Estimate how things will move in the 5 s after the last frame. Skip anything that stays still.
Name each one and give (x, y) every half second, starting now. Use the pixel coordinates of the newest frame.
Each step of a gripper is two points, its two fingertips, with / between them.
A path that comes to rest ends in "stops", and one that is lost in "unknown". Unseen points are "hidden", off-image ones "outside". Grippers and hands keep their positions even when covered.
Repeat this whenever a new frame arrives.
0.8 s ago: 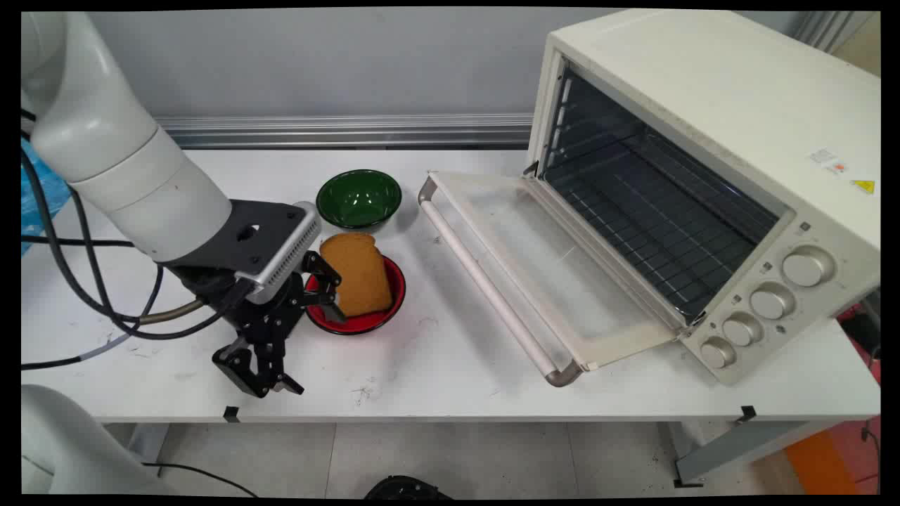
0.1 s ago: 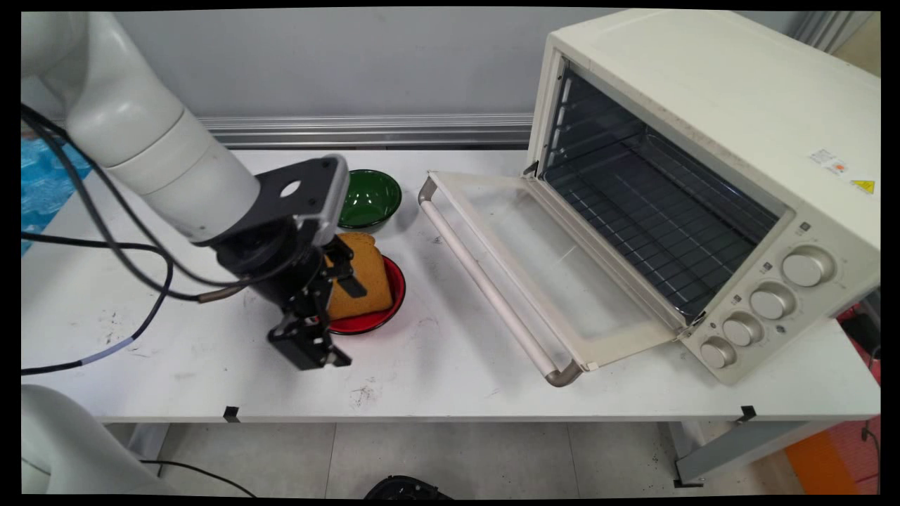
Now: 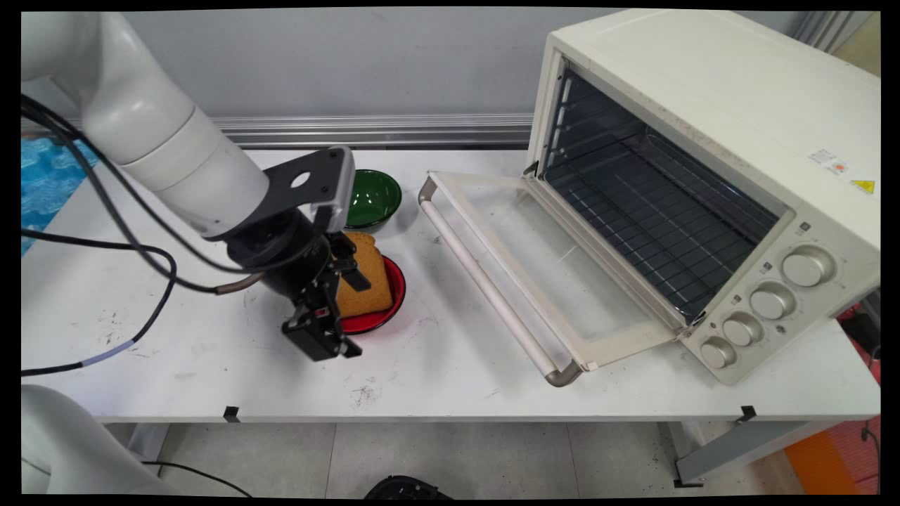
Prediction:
toaster oven door: (544, 270) (544, 270) (544, 270) (544, 270) (544, 270) (544, 270) (544, 270) (544, 269) (544, 268) (545, 262) (550, 249)
black robot gripper: (359, 351)/(367, 287) (383, 331)/(377, 274) (408, 322)/(396, 269) (430, 316)/(414, 268) (449, 313)/(429, 268) (462, 310)/(441, 267) (467, 298)/(456, 277) (471, 288)/(464, 277) (474, 281)/(469, 274) (481, 272)/(476, 266) (494, 254)/(490, 249)

